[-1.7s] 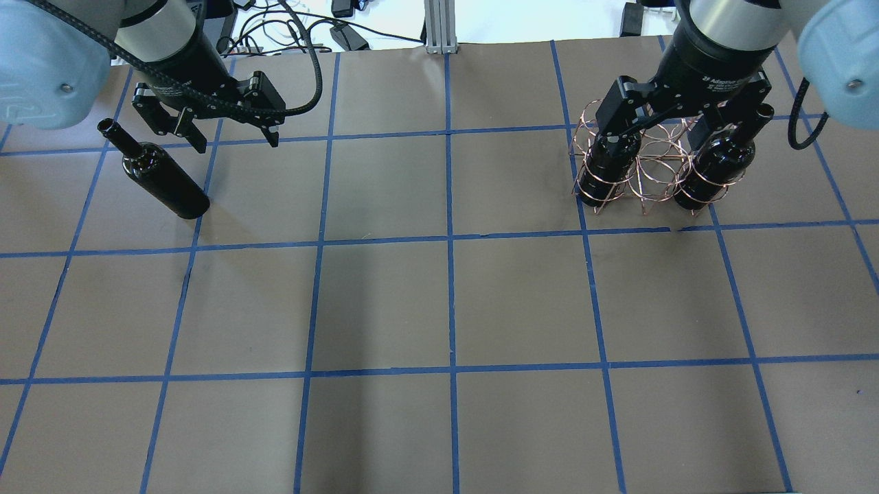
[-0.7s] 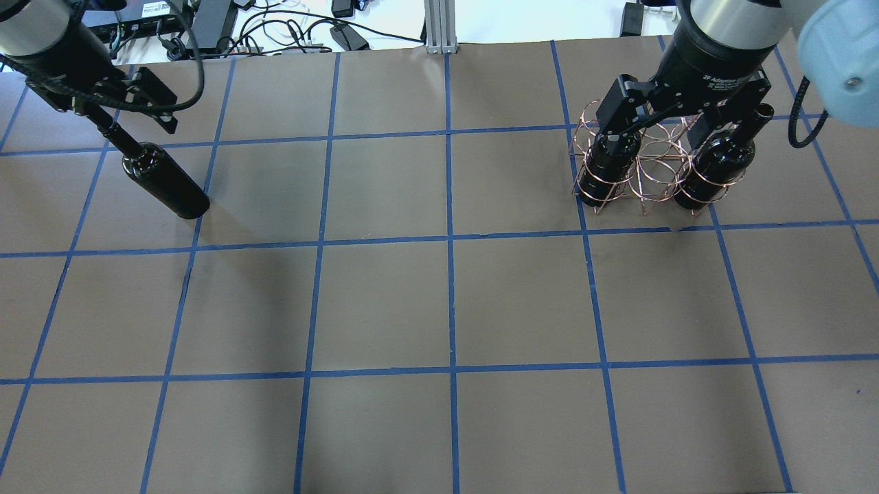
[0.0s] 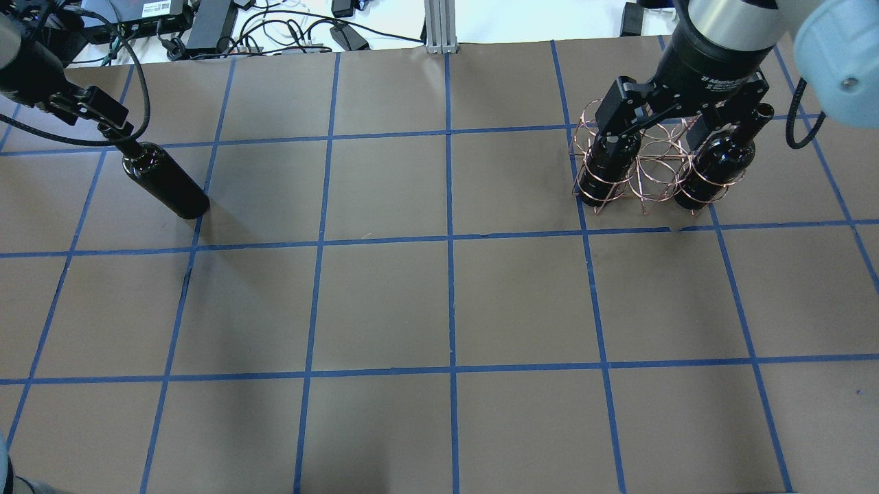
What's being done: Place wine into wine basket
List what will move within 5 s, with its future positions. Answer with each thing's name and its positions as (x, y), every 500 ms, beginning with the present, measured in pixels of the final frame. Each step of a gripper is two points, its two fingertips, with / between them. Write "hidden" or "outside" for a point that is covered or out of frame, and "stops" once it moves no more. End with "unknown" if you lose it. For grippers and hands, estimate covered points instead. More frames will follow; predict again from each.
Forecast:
dark wine bottle: (162, 177) (162, 177) (162, 177) (166, 175) (174, 170) (265, 176) (382, 200) (417, 229) (426, 258) (429, 281) (428, 296)
robot's left gripper: (68, 118)/(120, 130) (95, 128)/(143, 134) (98, 133)/(136, 137) (110, 140)/(127, 142) (120, 131)/(138, 131) (205, 117)/(226, 114) (349, 156)/(371, 149) (392, 197)/(414, 191) (403, 218)/(425, 213) (407, 249)/(429, 245) (403, 261)/(426, 257)

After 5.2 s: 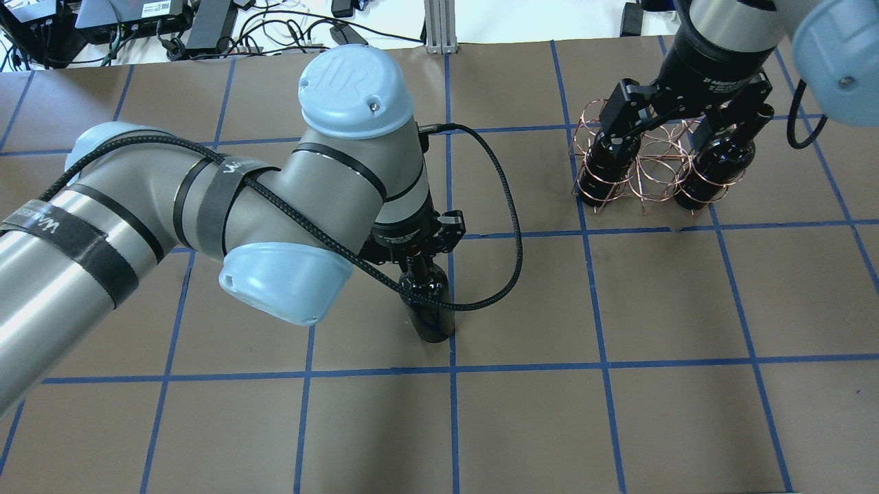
dark wine bottle: (427, 301) (430, 309) (433, 318) (433, 321) (431, 317) stops
robot's left gripper: (404, 265)/(426, 261) (403, 271)/(426, 266) (402, 273)/(429, 267) (382, 266)/(445, 251) (337, 213)/(403, 200) (217, 152)/(285, 143) (203, 148)/(271, 139) (184, 158)/(256, 151) (186, 173)/(257, 167) (187, 178)/(257, 172) (187, 181)/(258, 175)
robot's right gripper: (618, 151)/(692, 144) (623, 150)/(698, 142) (643, 150)/(721, 140) (628, 150)/(704, 142) (624, 147)/(699, 140) (615, 137)/(690, 131) (532, 147)/(605, 141) (442, 194)/(512, 188) (402, 235)/(470, 228) (396, 265)/(462, 258) (402, 282)/(457, 276)

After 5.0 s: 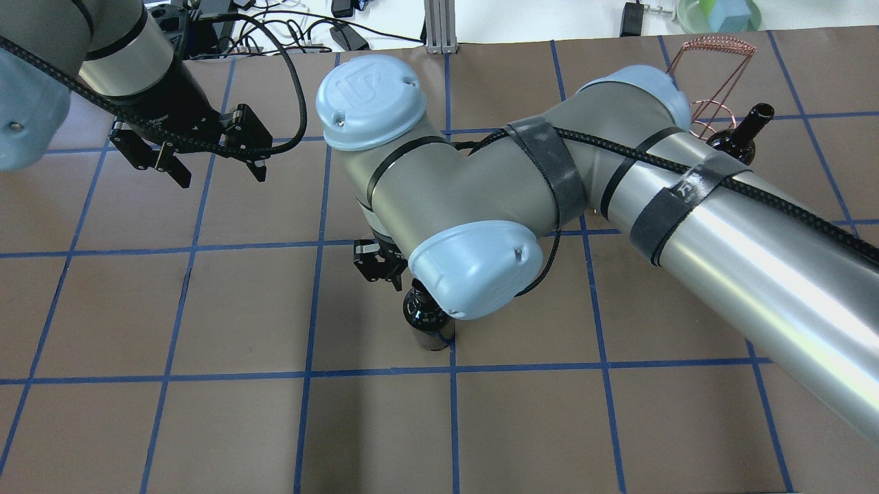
dark wine bottle: (430, 313) (431, 314) (433, 314) (433, 314) (433, 314) (433, 314) (442, 301) (464, 268) (532, 245) (645, 221) (721, 190)
robot's right gripper: (403, 282)/(456, 276) (412, 281)/(444, 278) (424, 276)/(424, 276) (412, 274)/(430, 273) (396, 284)/(457, 279) (398, 294)/(462, 288) (417, 291)/(441, 289) (421, 261)/(445, 259) (530, 211)/(559, 207) (645, 195)/(678, 187) (763, 146)/(796, 134)

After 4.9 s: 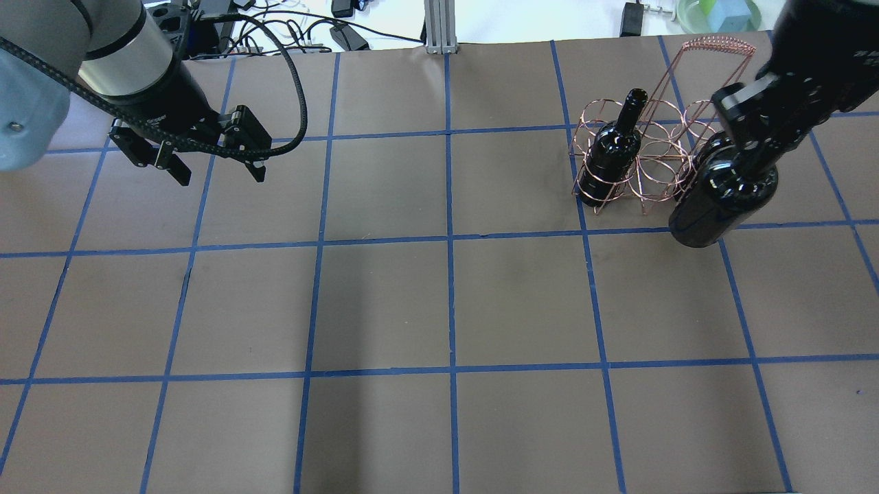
dark wine bottle: (722, 196) (716, 171) (713, 147) (714, 123) (712, 106) (705, 111) (699, 117) (695, 126) (690, 132) (685, 138) (679, 142)
robot's right gripper: (744, 155)/(778, 144) (758, 123)/(784, 111) (752, 93)/(774, 79) (760, 63)/(781, 48) (751, 58)/(770, 43) (741, 64)/(759, 49) (733, 74)/(749, 59) (732, 82)/(747, 67) (726, 84)/(741, 70) (720, 91)/(733, 77) (710, 97)/(723, 84)

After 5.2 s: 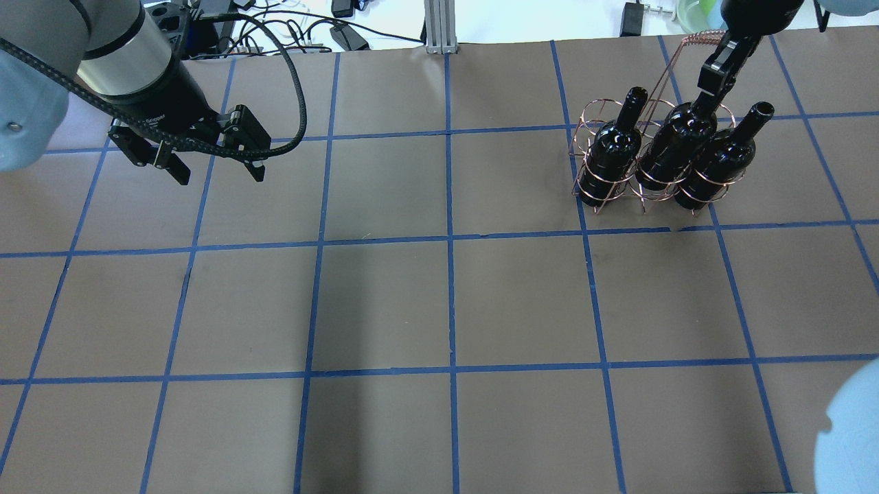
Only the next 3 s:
dark wine bottle: (677, 143) (673, 148) (670, 156) stops
robot's right gripper: (709, 98)/(721, 85) (704, 101)/(716, 88) (701, 103)/(725, 77) (721, 100)/(761, 56) (726, 85)/(801, 61) (700, 104)/(785, 109) (643, 135)/(724, 137)

